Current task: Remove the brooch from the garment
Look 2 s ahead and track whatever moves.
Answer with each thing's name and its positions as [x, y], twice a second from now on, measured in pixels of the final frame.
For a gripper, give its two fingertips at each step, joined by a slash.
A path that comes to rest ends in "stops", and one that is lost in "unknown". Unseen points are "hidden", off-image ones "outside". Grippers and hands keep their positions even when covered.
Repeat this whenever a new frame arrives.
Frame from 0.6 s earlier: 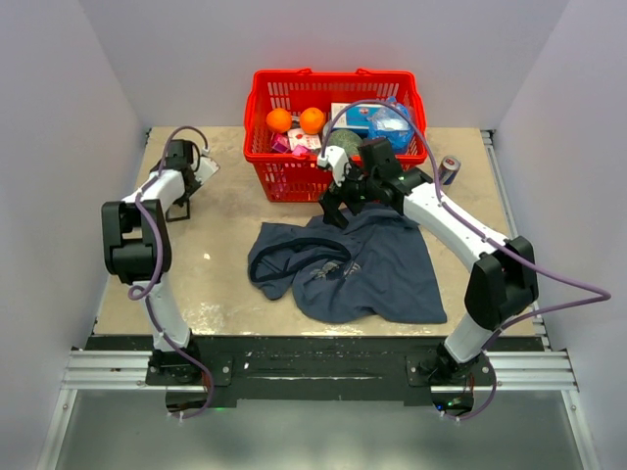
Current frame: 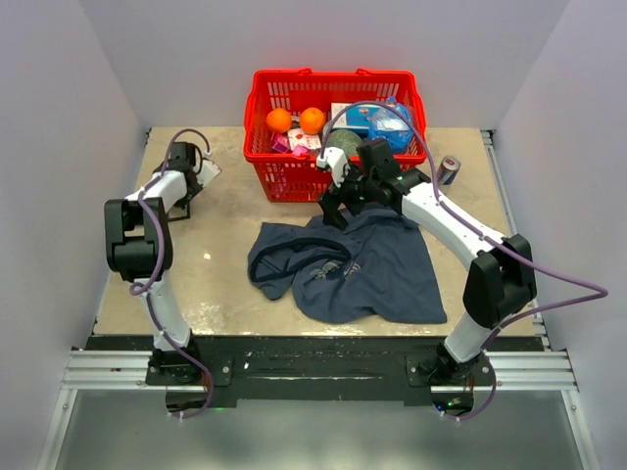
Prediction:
robot's left gripper: [171, 201]/[172, 202] [172, 204]/[178, 209] [166, 202]/[190, 222] [191, 186]/[219, 204] [211, 191]/[240, 201]
robot's right gripper: [324, 222]/[340, 196] [324, 223]/[340, 197] [324, 223]/[340, 198] [329, 215]/[350, 191] [335, 163]/[367, 146]

